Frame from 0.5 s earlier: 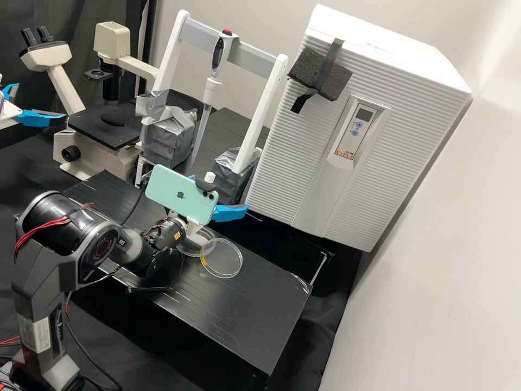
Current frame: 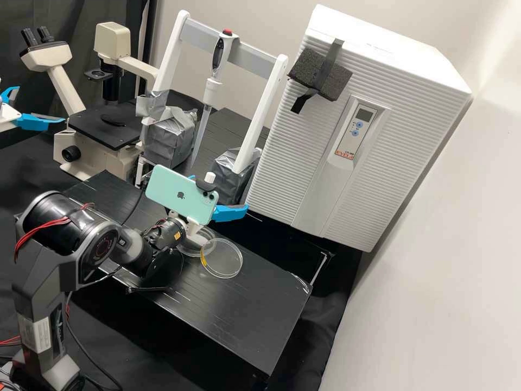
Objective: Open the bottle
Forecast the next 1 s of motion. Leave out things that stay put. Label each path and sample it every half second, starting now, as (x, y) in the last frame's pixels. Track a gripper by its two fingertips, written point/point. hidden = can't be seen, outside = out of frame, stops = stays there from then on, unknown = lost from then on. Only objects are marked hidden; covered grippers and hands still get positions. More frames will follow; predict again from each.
robot's left gripper: (64, 127)/(12, 96) (52, 165)/(33, 114) (42, 173)/(26, 122)

